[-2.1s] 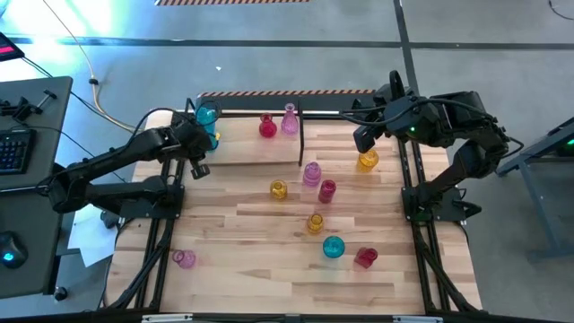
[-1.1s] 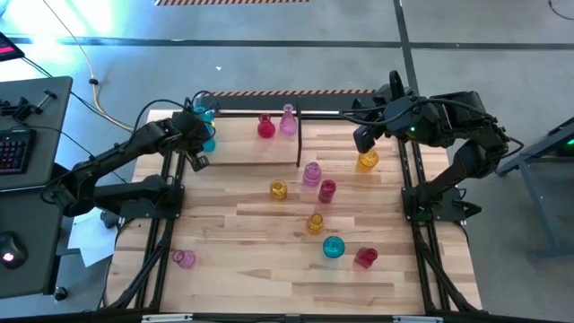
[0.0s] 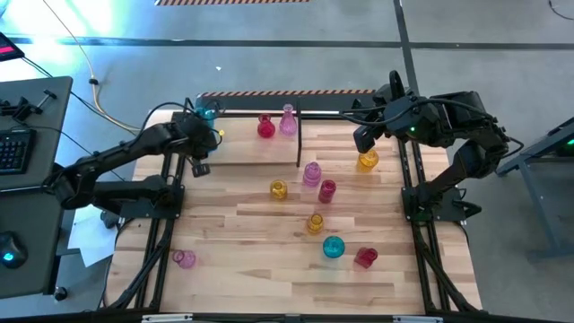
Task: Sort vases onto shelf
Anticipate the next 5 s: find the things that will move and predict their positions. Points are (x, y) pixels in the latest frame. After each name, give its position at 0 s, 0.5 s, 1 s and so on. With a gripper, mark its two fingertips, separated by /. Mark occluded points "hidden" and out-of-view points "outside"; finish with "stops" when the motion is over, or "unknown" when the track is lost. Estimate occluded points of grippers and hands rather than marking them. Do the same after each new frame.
robot's left gripper: (208, 152)/(208, 152) (208, 150)/(208, 150) (206, 146)/(206, 146) (204, 143)/(204, 143) (203, 142)/(203, 142) (203, 148)/(203, 148) (227, 129)/(227, 129) (256, 84)/(257, 89) (235, 70)/(236, 80) (232, 84)/(235, 92) (236, 90)/(239, 98)
robot's right gripper: (354, 115)/(359, 111) (354, 116)/(358, 112) (354, 116)/(358, 112) (354, 117)/(358, 113) (354, 117)/(358, 113) (353, 117)/(358, 114) (355, 113)/(360, 109) (346, 130)/(349, 125) (289, 142)/(290, 137) (313, 152)/(317, 149) (358, 147)/(363, 145)

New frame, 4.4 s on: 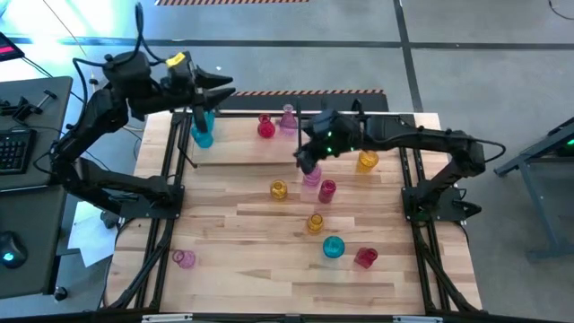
robot's left gripper: (232, 80)/(235, 88) (234, 88)/(237, 96) (250, 130)/(250, 138) (267, 159)/(266, 166) (279, 182)/(278, 188) (282, 183)/(282, 190) (278, 184)/(279, 191) (279, 186)/(280, 192) (282, 189)/(282, 195) (276, 188)/(276, 190) (264, 166)/(264, 167)
robot's right gripper: (296, 153)/(299, 150) (356, 151)/(361, 148) (372, 127)/(377, 125) (388, 125)/(392, 122) (396, 133)/(399, 129) (409, 137)/(411, 134) stops

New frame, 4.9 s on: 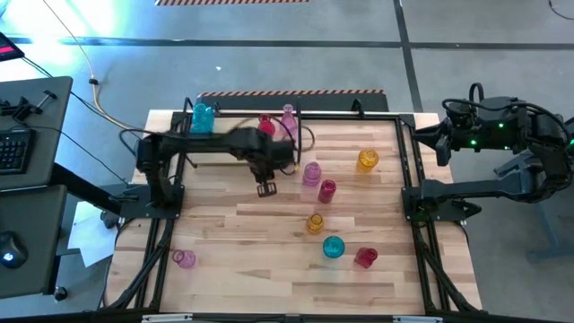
yellow glass vase: hidden hidden hidden (241, 124) (236, 119) (234, 115) (228, 103) (212, 98) (229, 109) (235, 117) (237, 123)
robot's left gripper: (266, 174)/(266, 175) (246, 138)/(247, 139) (240, 122)/(241, 123) (240, 124)/(241, 125) (238, 119)/(239, 120) (235, 114)/(236, 115) (220, 99)/(221, 100) (209, 106)/(211, 106) (227, 114)/(228, 115) (226, 120)/(227, 120) (230, 122)/(231, 123)

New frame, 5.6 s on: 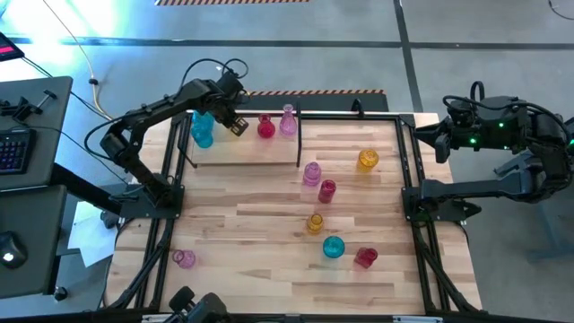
robot's left gripper: (232, 121)/(233, 122) (235, 124)/(237, 126) (233, 123)/(236, 125) (232, 120)/(237, 123) (232, 114)/(236, 118) (244, 97)/(249, 102) (210, 113)/(214, 119) (186, 159)/(188, 166) (184, 201)/(184, 206) (181, 232)/(180, 239) (171, 253)/(171, 261)
robot's right gripper: (411, 134)/(413, 131) (411, 134)/(413, 131) (411, 134)/(413, 131) (411, 134)/(413, 131) (411, 134)/(413, 131) (395, 141)/(398, 138) (351, 153)/(354, 151) (303, 136)/(306, 132) (310, 134)/(313, 130) (319, 135)/(322, 130) (323, 135)/(325, 130)

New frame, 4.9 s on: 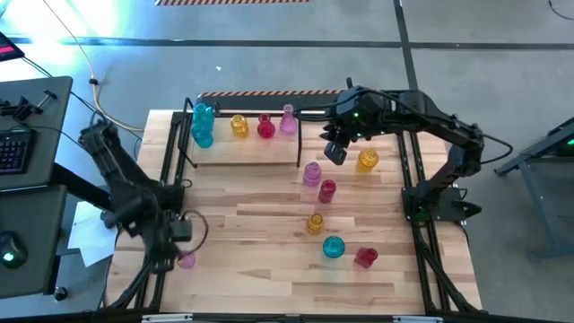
pink glass vase: (184, 258) (184, 258) (184, 258) (184, 259) (185, 257) (193, 240) (217, 194) (257, 148) (277, 140) (278, 142) (283, 143)
robot's left gripper: (174, 249)/(174, 257) (174, 246)/(174, 254) (177, 245)/(177, 253) (180, 249)/(181, 256) (179, 256)/(180, 259) (186, 240)/(186, 240) (213, 191)/(213, 192) (252, 148)/(252, 149) (272, 140)/(272, 141) (273, 142)/(274, 143) (279, 143)/(279, 143)
robot's right gripper: (321, 136)/(324, 131) (325, 137)/(327, 132) (324, 144)/(326, 138) (324, 144)/(326, 138) (324, 144)/(326, 138) (326, 142)/(329, 137) (351, 126)/(354, 121) (365, 129)/(368, 124) (372, 124)/(375, 119) stops

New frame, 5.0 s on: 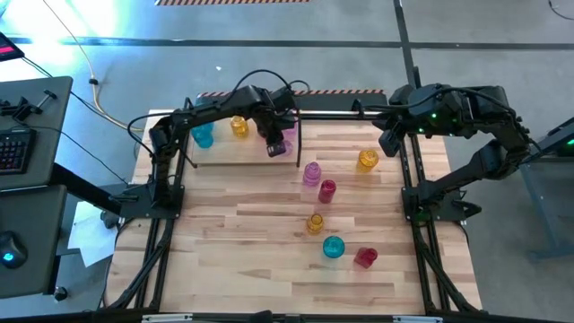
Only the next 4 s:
robot's left gripper: (279, 143)/(279, 143) (280, 143)/(281, 144) (280, 142)/(281, 143) (281, 142)/(281, 143) (282, 141)/(282, 143) (283, 138)/(284, 141) (283, 138)/(284, 141) (282, 137)/(284, 142) (286, 129)/(288, 136)

